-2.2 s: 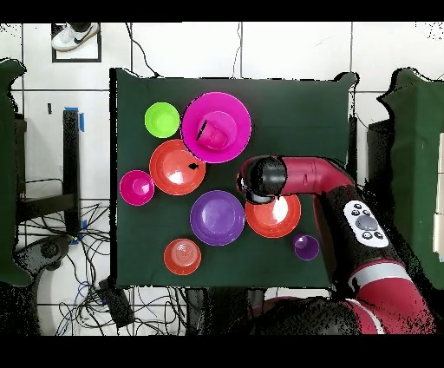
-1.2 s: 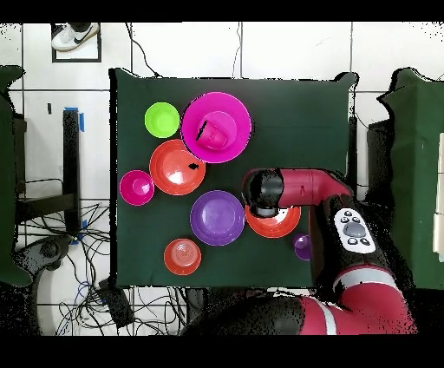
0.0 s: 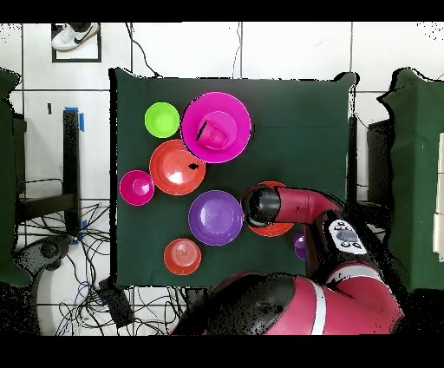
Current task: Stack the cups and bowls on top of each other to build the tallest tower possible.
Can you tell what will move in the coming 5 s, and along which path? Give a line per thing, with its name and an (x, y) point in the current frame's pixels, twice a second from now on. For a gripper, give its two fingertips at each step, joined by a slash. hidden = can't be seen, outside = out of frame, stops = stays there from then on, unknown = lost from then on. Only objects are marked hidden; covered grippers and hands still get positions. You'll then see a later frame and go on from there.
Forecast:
shallow orange bowl: (271, 209) (267, 206) (267, 204) (267, 204) (267, 204) (267, 204) (266, 204) stops
gripper: (254, 203)/(266, 206) (249, 195)/(261, 198) (246, 192)/(258, 195) (244, 191)/(257, 195) (244, 191)/(257, 194) (241, 191)/(254, 195) (234, 194)/(247, 198) (233, 194)/(245, 198) (235, 196)/(242, 198) (239, 195)/(242, 196) (239, 195)/(242, 196)

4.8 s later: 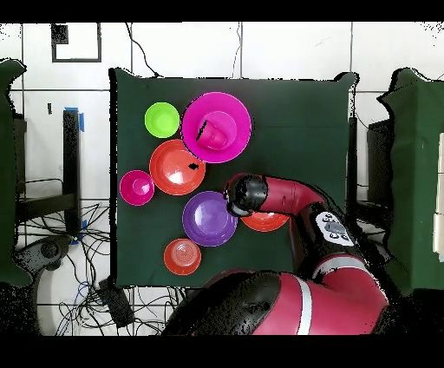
shallow orange bowl: (265, 204) (262, 200) (261, 195) (264, 186) (268, 176) (271, 166) (272, 157) (264, 154) (257, 148) (253, 144) (251, 137)
gripper: (239, 195)/(242, 196) (238, 195)/(240, 196) (233, 194)/(233, 194) (237, 181)/(237, 181) (241, 170)/(241, 170) (244, 160)/(244, 160) (244, 151)/(244, 151) (237, 143)/(237, 143) (228, 141)/(228, 141) (224, 140)/(224, 140) (222, 136)/(222, 136)

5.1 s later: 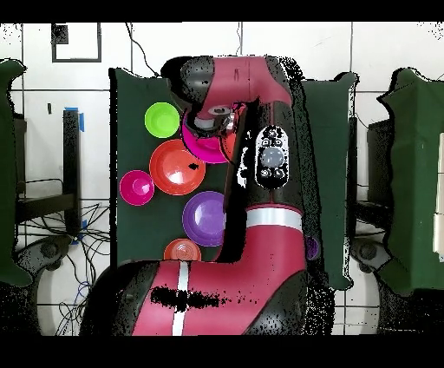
shallow orange bowl: (251, 136) (235, 131) (216, 128) (213, 128) (212, 128) (212, 128) (213, 128) (214, 126) stops
gripper: (221, 135)/(221, 135) (209, 131)/(209, 131) (191, 132)/(191, 132) (187, 133)/(187, 133) (189, 133)/(189, 133) (188, 134)/(188, 134) (189, 131)/(189, 131) (182, 129)/(194, 129) (181, 129)/(195, 129) (183, 128)/(197, 128) (176, 123)/(190, 124)

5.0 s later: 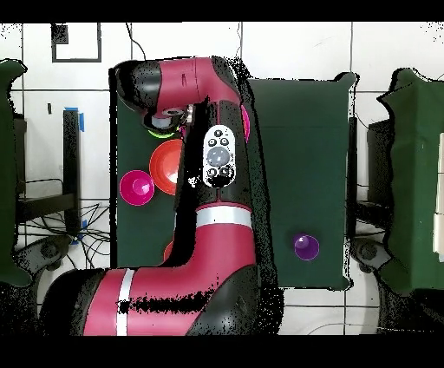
shallow orange bowl: (215, 124) (212, 121) (207, 119) (210, 121) (214, 121) stops
gripper: (176, 123)/(190, 124) (170, 122)/(184, 123) (165, 124)/(179, 125) (172, 134)/(186, 135) (194, 148)/(209, 151) (210, 145)/(226, 149) (212, 155)/(229, 159) (243, 169)/(258, 175) (264, 180)/(278, 187) (258, 188)/(272, 193) (241, 193)/(255, 197)

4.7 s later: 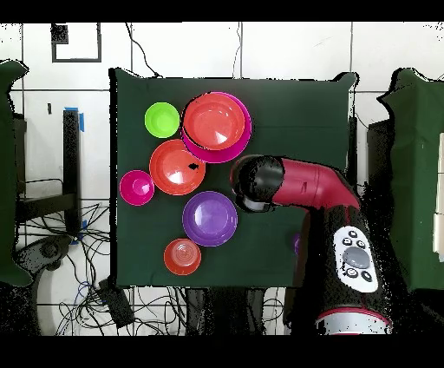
gripper: (253, 190)/(267, 195) (236, 195)/(250, 198) (231, 197)/(245, 200) (229, 197)/(242, 200) (221, 201)/(234, 203) (209, 210)/(222, 211) (211, 216)/(224, 217) (214, 217)/(227, 218) (206, 220)/(219, 220) (199, 207)/(212, 206) (196, 192)/(208, 190)

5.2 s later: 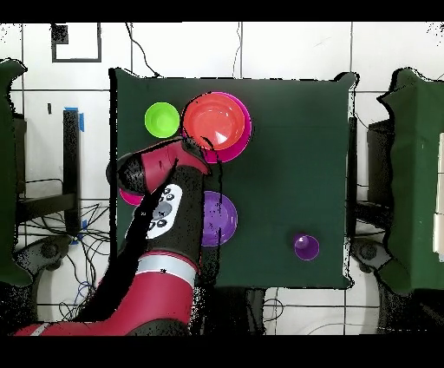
gripper: (195, 187)/(207, 186) (193, 188)/(205, 186) (192, 196)/(204, 194) (186, 193)/(198, 192) (162, 175)/(175, 178) (155, 156)/(169, 159) (158, 165)/(171, 168) (157, 178)/(170, 181) (152, 181)/(164, 184) (151, 181)/(164, 185) (154, 186)/(166, 189)

